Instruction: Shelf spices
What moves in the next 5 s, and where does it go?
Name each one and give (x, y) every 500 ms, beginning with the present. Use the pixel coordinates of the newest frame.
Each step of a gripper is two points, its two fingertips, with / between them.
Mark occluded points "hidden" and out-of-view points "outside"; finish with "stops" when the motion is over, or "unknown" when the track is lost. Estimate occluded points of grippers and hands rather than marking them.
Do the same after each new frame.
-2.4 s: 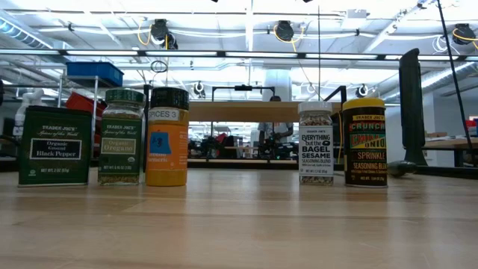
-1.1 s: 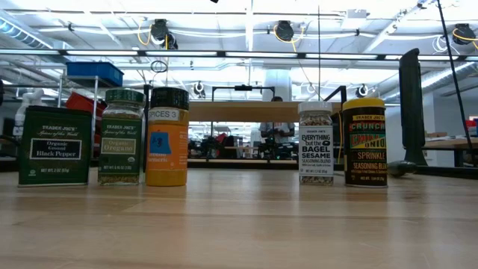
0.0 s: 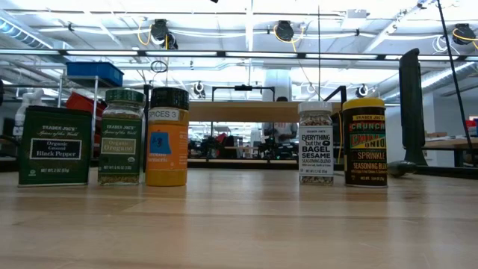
small glass spice jar: hidden hidden (294, 1) (301, 25) (308, 62) (310, 79) (311, 91) (311, 93) (313, 93) (316, 93) (318, 93)
robot's right gripper: outside outside outside (294, 15)/(294, 20) (301, 47)/(300, 51) (305, 79)/(305, 83) (305, 87)/(304, 91) (304, 90)/(303, 94) (307, 93)/(306, 97) (312, 92)/(311, 96) (312, 90)/(311, 95)

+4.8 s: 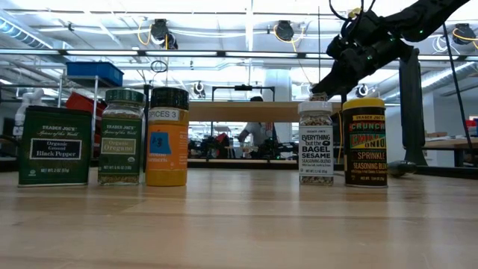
green black pepper tin: (56, 146) (56, 146) (56, 146) (56, 146) (56, 146) (56, 146) (56, 146) (56, 146) (56, 146) (51, 145) (41, 135)
robot's left gripper: outside outside outside (157, 30)/(158, 12) (101, 88)/(98, 81) (86, 90)/(71, 77) (78, 109)/(66, 108) (64, 115)/(50, 114) (60, 130)/(44, 133) (60, 130)/(48, 131) (48, 122)/(36, 120)
robot's right gripper: (312, 92)/(311, 96) (313, 80)/(313, 86) (328, 22)/(324, 34) outside outside/(341, 5) outside outside outside/(328, 9) outside/(325, 8) outside/(323, 3) outside/(318, 13)

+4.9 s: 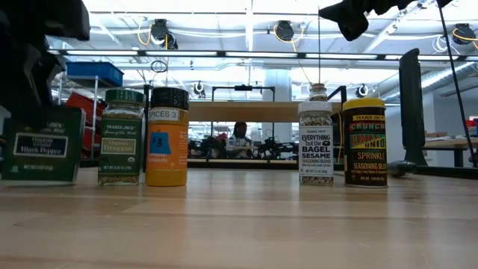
green black pepper tin: (43, 143) (25, 82) (97, 53) (169, 25) (227, 2) (230, 9) (236, 13) (239, 12) (239, 11) (240, 11) (247, 14)
robot's left gripper: (49, 126)/(38, 125) (31, 70)/(7, 54) (139, 5)/outside outside outside outside outside outside outside outside outside
robot's right gripper: outside/(319, 12) outside/(308, 12) outside/(277, 6) outside outside outside outside outside outside stops

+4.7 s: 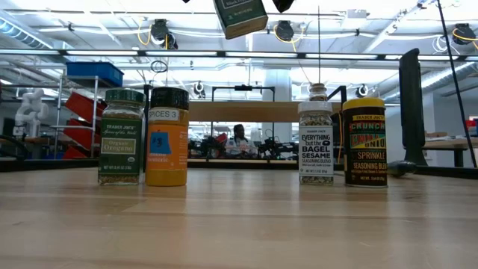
green black pepper tin: (240, 10) (253, 16) (266, 24) (286, 41) (293, 69) (290, 82) (285, 88) (286, 88) (291, 88) stops
robot's right gripper: outside outside (258, 0)/(258, 7) (283, 18)/(283, 23) (288, 52)/(288, 55) (282, 66)/(282, 69) (281, 75)/(281, 77) (283, 79)/(284, 81) (291, 77)/(291, 80) (293, 79)/(293, 82) (294, 78)/(295, 82)

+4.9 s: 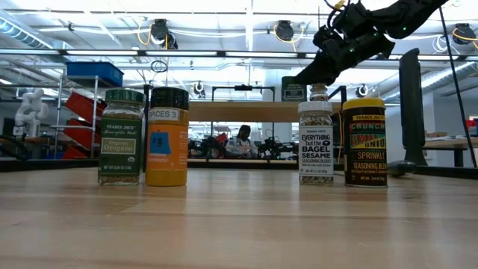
oregano jar with green lid: (122, 137) (122, 137) (122, 137) (122, 137) (122, 137) (122, 137) (123, 137) (125, 137) (120, 121) (128, 78) (156, 52)
robot's left gripper: outside outside (169, 20)/(168, 8) (129, 61)/(121, 51) (126, 78)/(117, 69) (129, 85)/(119, 79) (133, 105)/(126, 106) (131, 109)/(124, 110) (129, 104)/(121, 103) (135, 52)/(129, 40) (152, 32)/(149, 21)
robot's right gripper: (294, 79)/(295, 83) (302, 60)/(302, 64) outside/(321, 9) outside outside outside outside/(317, 0) (332, 14)/(318, 32) outside/(280, 14) outside/(252, 6) (231, 19)/(232, 29)

